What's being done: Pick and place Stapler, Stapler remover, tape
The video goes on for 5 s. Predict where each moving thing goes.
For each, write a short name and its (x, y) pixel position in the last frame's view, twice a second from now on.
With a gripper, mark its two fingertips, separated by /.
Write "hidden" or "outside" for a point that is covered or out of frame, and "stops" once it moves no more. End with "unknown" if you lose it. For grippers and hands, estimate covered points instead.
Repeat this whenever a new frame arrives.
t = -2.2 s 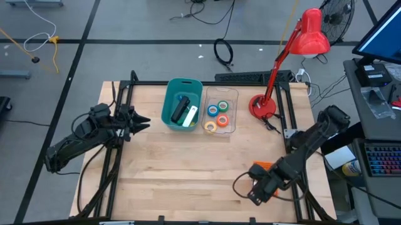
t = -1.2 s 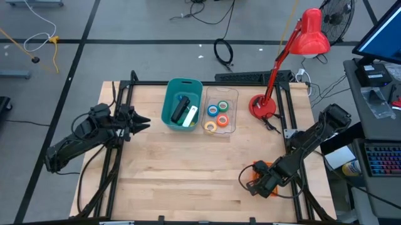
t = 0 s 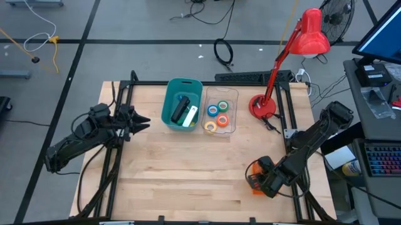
white staple remover: (256, 177) (261, 172) (263, 173) (262, 176) (261, 179) (261, 185) stops
robot's left gripper: (150, 120)/(150, 125) (150, 121)/(150, 126) (150, 118)/(149, 122) (148, 115)/(147, 120) (149, 115)/(147, 120) (149, 115)/(147, 120) (149, 116)/(147, 120) (149, 116)/(147, 120) (148, 120)/(146, 126) (147, 114)/(145, 120) (147, 112)/(146, 119)
robot's right gripper: (258, 183)/(262, 182) (264, 175)/(267, 174) (263, 184)/(265, 182) (261, 186)/(263, 184) (262, 186)/(262, 186) (262, 187)/(264, 184) (256, 182)/(257, 178) (254, 170)/(253, 163) (244, 145)/(242, 140) (248, 127)/(248, 123) (258, 124)/(258, 118)

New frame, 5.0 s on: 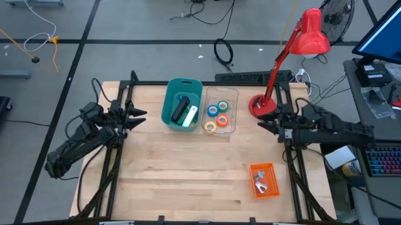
robot's left gripper: (147, 112)/(146, 119) (151, 114)/(150, 120) (156, 118)/(155, 124) (157, 122)/(157, 128) stops
robot's right gripper: (258, 124)/(258, 118) (254, 127)/(253, 122) (257, 126)/(257, 122) (252, 128)/(252, 124) stops

